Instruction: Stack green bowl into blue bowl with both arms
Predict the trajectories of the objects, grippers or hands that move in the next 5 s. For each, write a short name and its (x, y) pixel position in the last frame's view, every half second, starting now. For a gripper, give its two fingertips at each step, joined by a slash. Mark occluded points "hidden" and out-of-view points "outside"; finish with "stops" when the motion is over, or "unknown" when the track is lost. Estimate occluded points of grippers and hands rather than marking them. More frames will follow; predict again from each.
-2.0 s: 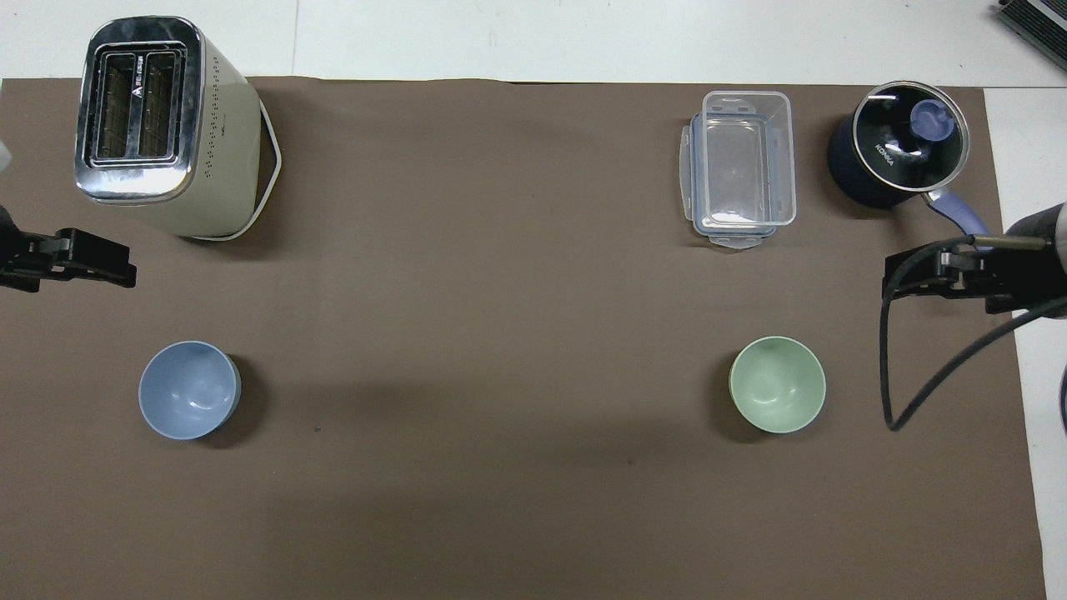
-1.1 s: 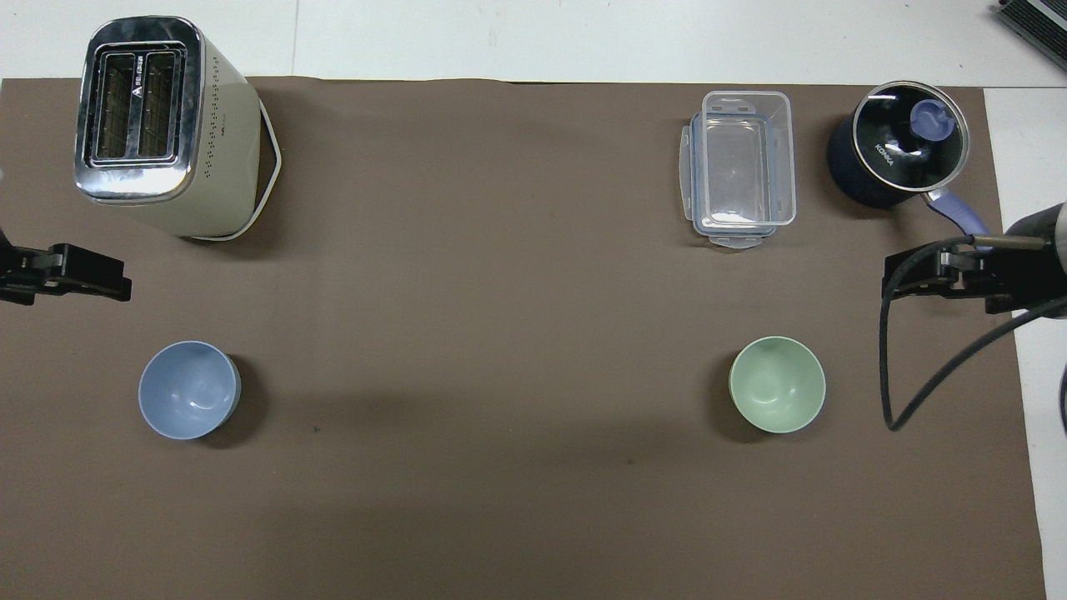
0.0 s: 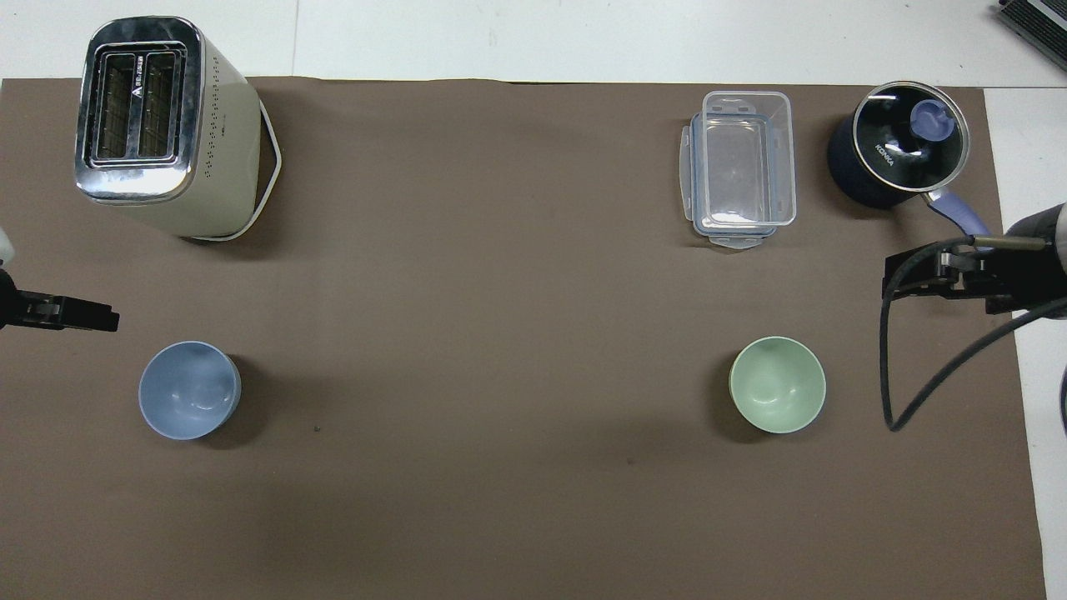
blue bowl: (188, 390) (188, 390) (188, 390) (188, 390) (188, 390) (195, 384) (174, 368) (199, 360) (275, 358) (334, 367) (477, 397)
robot's left gripper: (106, 318)/(31, 313) (136, 339)/(67, 334) (165, 367)/(102, 363) (186, 383)/(127, 378) (178, 388)/(157, 386) (165, 381)/(159, 381) (137, 365)/(133, 365) (152, 359)/(148, 358) (246, 355)/(242, 355) (369, 370)/(365, 370) (441, 400)/(438, 400)

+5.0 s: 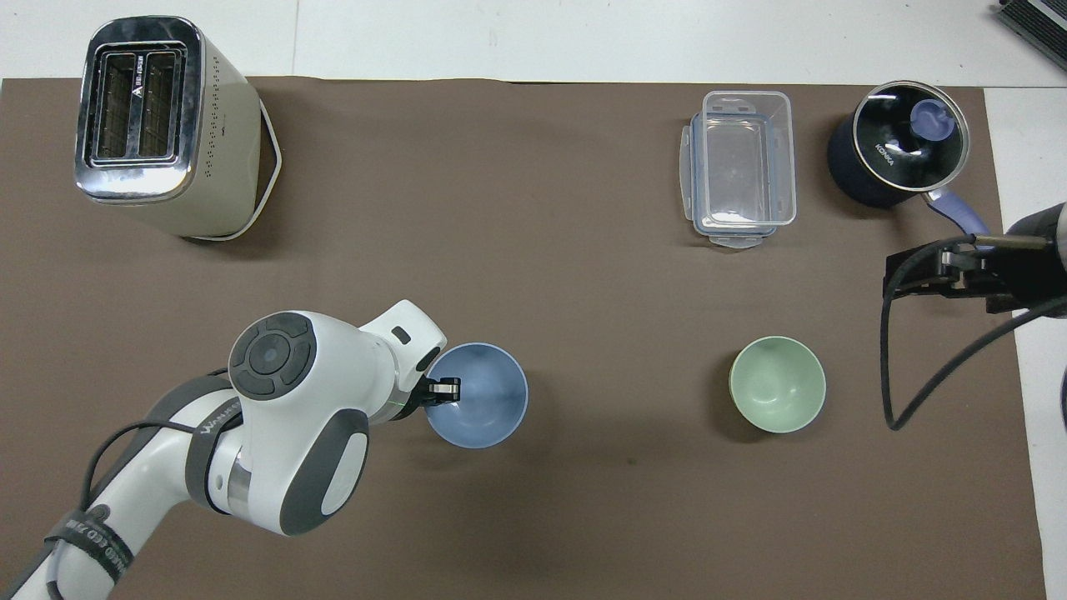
blue bowl: (475, 395) (495, 420) stops
robot's left gripper: (439, 398)/(436, 398) (464, 419)/(444, 419) (445, 379)/(385, 387) (308, 308)/(241, 318) (192, 282)/(113, 290) (156, 276)/(68, 283) (162, 269)/(75, 274) (151, 262)/(62, 266) (148, 271)/(58, 275) stops
robot's right gripper: (988, 301)/(891, 289) (988, 301)/(891, 289) (989, 301)/(891, 289) (989, 301)/(891, 289) (989, 301)/(892, 289) (1012, 299)/(917, 283) (950, 323)/(869, 316) (890, 364)/(824, 361) (859, 375)/(802, 376) (838, 379)/(801, 379) (813, 373)/(810, 373)

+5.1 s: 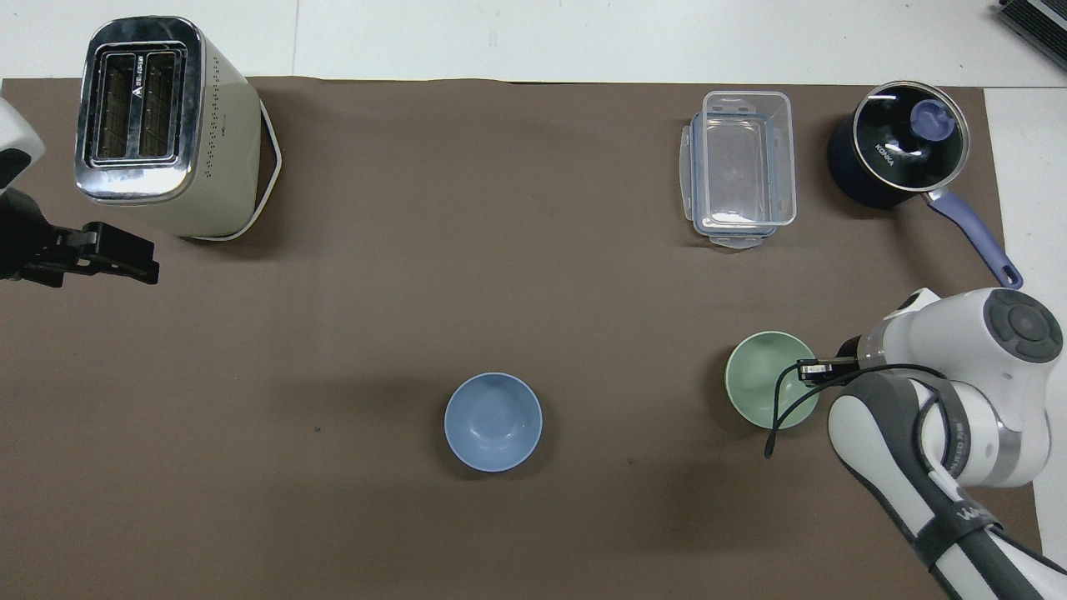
green bowl: (774, 380) (740, 380) (683, 382) (507, 408) (497, 420) stops
robot's right gripper: (811, 372)/(808, 372) (729, 377)/(726, 377) (622, 394)/(618, 394) (556, 408)/(553, 407) (552, 421)/(548, 421) (552, 424)/(549, 424) (548, 418)/(545, 418) (541, 419)/(538, 419) (547, 418)/(532, 419) (570, 397)/(524, 396) (729, 336)/(660, 324)

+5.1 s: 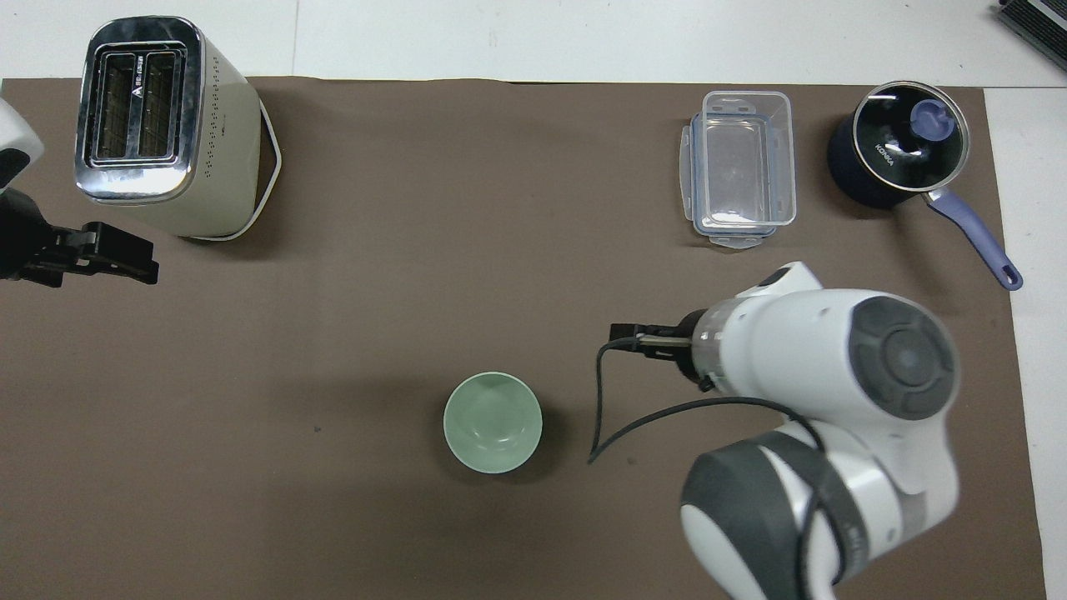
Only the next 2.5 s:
robot's right gripper: (769, 322)/(698, 308) (916, 288)/(829, 270) (967, 265)/(871, 249) (957, 295)/(864, 282) (973, 292)/(879, 280) (975, 282)/(880, 271)

